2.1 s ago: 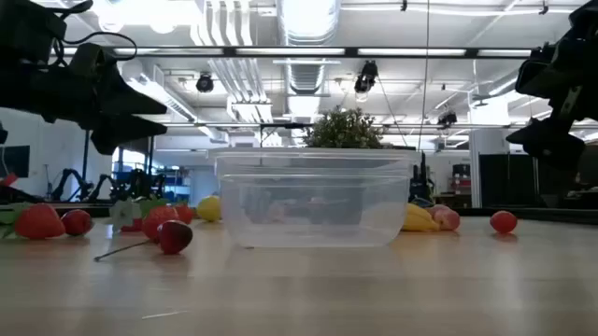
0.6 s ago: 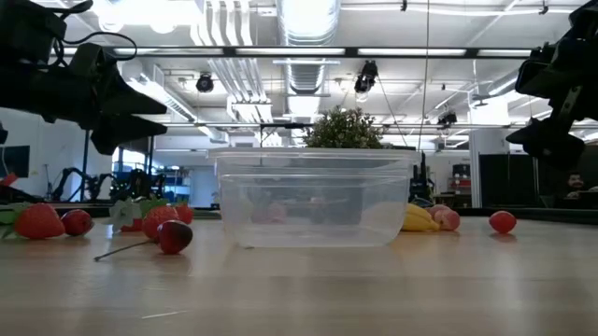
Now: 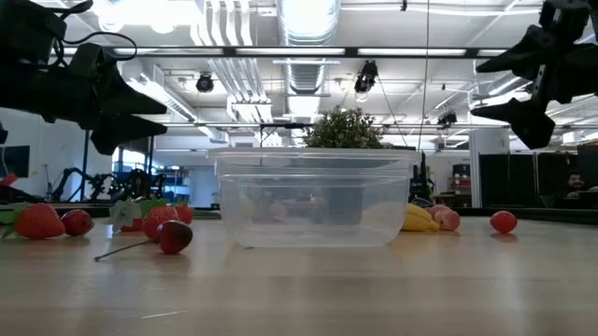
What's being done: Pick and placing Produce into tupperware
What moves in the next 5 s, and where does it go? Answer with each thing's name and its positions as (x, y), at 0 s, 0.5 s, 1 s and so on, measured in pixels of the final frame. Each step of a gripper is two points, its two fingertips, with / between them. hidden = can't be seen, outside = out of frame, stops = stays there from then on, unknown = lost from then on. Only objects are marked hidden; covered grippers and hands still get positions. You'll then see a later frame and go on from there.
small pink peach: (433, 215) (433, 215) (433, 215) (433, 215) (433, 215) (433, 215) (433, 215) (424, 181) (389, 128) (351, 195) (330, 217)
robot's right gripper: (475, 73)/(471, 112) (476, 77)/(470, 109) (423, 154)/(450, 162) (412, 193)/(435, 193) (422, 213)/(441, 212) (414, 219)/(431, 218) (422, 222)/(433, 221) (415, 195)/(421, 197) (383, 111)/(388, 124) (335, 158)/(346, 167) (371, 115)/(401, 126)

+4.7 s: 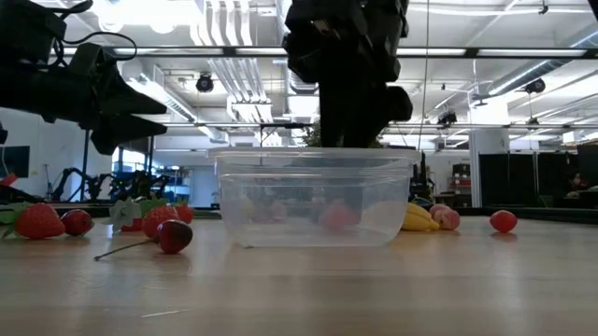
small pink peach: (337, 217) (325, 217) stops
bright red cherry: (504, 222) (504, 222) (504, 222) (504, 222) (504, 222) (497, 218) (456, 183) (358, 97) (324, 160) (290, 223) (290, 223)
robot's right gripper: (326, 147)/(345, 160) (448, 116)/(482, 115) (485, 181)/(528, 184) (487, 219)/(530, 221) (484, 232)/(524, 234) (487, 231)/(513, 233) (440, 196)/(457, 200) (338, 87)/(350, 105) (327, 146)/(353, 159) (436, 157)/(459, 156) (451, 213)/(469, 211)

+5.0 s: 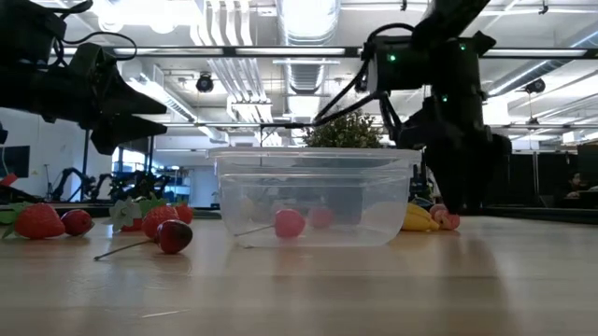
small pink peach: (447, 220) (446, 220) (443, 219) (431, 196) (368, 109) (358, 172) (358, 204) (356, 218) (356, 223) stops
round pink peach: (441, 216) (441, 216) hidden (441, 216) (441, 216) (441, 216) (441, 216) (441, 216) (442, 216) (445, 216) (413, 159)
robot's right gripper: (451, 213)/(469, 211) (435, 223)/(452, 222) (433, 225)/(444, 225) (429, 215)/(436, 216) (350, 86)/(355, 97) (335, 107)/(346, 129) (419, 133)/(442, 136) (420, 192)/(442, 192) (426, 217)/(449, 217) (429, 219)/(446, 218) (414, 190)/(425, 193)

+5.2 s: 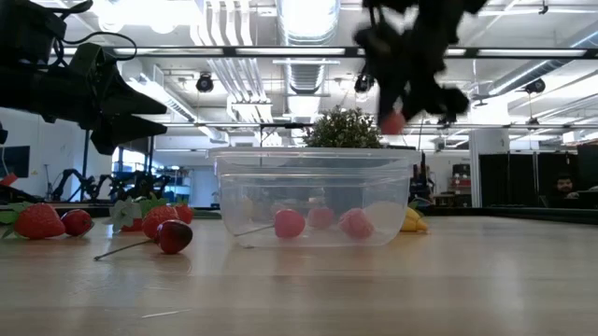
round pink peach: (392, 121) (326, 109) (327, 217) (339, 217) (348, 215) (358, 214) stops
strawberry with green leaves: (406, 214) (406, 214) (406, 214) (406, 214) (406, 214) (406, 214) (408, 212) (408, 212) (407, 212) (401, 199) (394, 182)
robot's right gripper: (377, 123)/(388, 131) (308, 108)/(326, 123) (324, 91)/(357, 105) (391, 146)/(421, 150) (401, 196)/(435, 200) (396, 205)/(429, 210) (392, 209)/(425, 214) (389, 212)/(420, 218) (395, 215)/(421, 219) (399, 216)/(418, 219) (390, 200)/(409, 204)

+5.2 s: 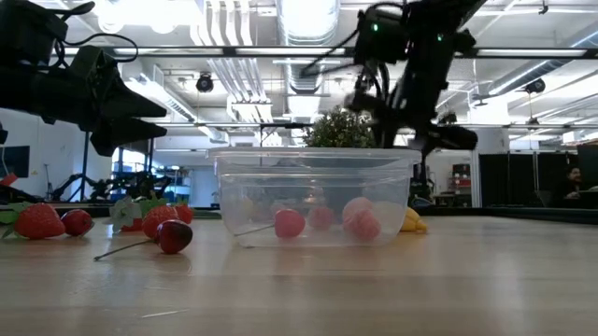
bright red cherry: (290, 223) (290, 223) (290, 223) (290, 223) (290, 223) (290, 223) (290, 223) (290, 223) (290, 223) (286, 224) (277, 225)
strawberry with green leaves: (391, 175) (356, 116) (338, 66) (329, 115) (320, 165) (311, 214) (311, 214) (311, 214) (311, 214) (306, 215) (301, 215)
robot's right gripper: (376, 174)/(394, 180) (324, 83)/(339, 97) (320, 63)/(340, 81) (301, 141)/(330, 153) (336, 112)/(381, 120) (399, 127)/(432, 135) (431, 186)/(458, 192) (395, 176)/(425, 185) (372, 202)/(406, 213) (344, 196)/(381, 209) (359, 211)/(396, 217)

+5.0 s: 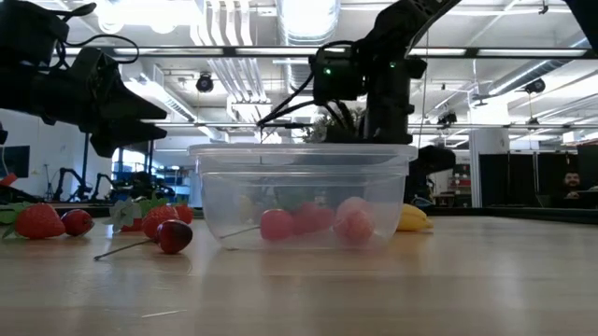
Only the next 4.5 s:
small pink peach: (355, 226) (355, 226) (355, 226) (355, 226) (355, 226) (355, 226) (359, 226) (367, 226) stops
yellow banana bunch: (395, 217) (405, 217) (415, 211) (425, 197) (399, 139) (347, 124) (316, 190) (289, 214) (284, 219) (284, 219)
robot's right gripper: (359, 211)/(396, 217) (376, 225)/(410, 227) (387, 227)/(411, 227) (407, 221)/(425, 220) (392, 146)/(410, 155) (304, 91)/(322, 114) (278, 108)/(305, 140) (355, 150)/(370, 154) (367, 173)/(369, 168) (365, 196)/(363, 191)

